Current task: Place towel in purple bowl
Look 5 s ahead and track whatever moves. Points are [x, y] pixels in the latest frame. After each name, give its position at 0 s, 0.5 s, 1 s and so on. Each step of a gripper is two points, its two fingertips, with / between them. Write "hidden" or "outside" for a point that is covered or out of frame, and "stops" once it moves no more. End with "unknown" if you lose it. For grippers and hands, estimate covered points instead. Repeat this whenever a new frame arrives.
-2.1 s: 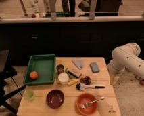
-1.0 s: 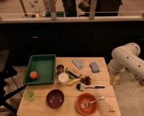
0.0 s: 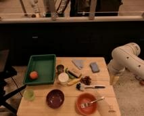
robot gripper with yellow fingers: [111, 84]/[113, 85] [111, 84]/[113, 85] [111, 84]/[113, 85] [111, 84]/[113, 85] [108, 83]/[110, 84] [105, 82]/[107, 82] [102, 80]/[104, 81] [99, 79]/[101, 80] [96, 78]/[98, 79] [93, 77]/[95, 78] [91, 76]/[92, 77]

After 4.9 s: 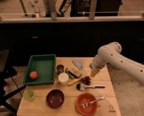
robot gripper with yellow fingers: [91, 76]/[92, 77] [90, 76]/[91, 77] [88, 75]/[90, 77] [87, 75]/[89, 76] [85, 75]/[87, 76] [84, 75]/[86, 76] [83, 74]/[85, 76] [81, 74]/[83, 75] [80, 74]/[82, 75] [79, 74]/[81, 75] [78, 74]/[81, 75]

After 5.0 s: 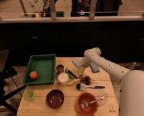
robot gripper with yellow fingers: [78, 74]/[81, 75] [79, 71]/[81, 72] [80, 70]/[81, 71] [80, 70]/[82, 71] stops

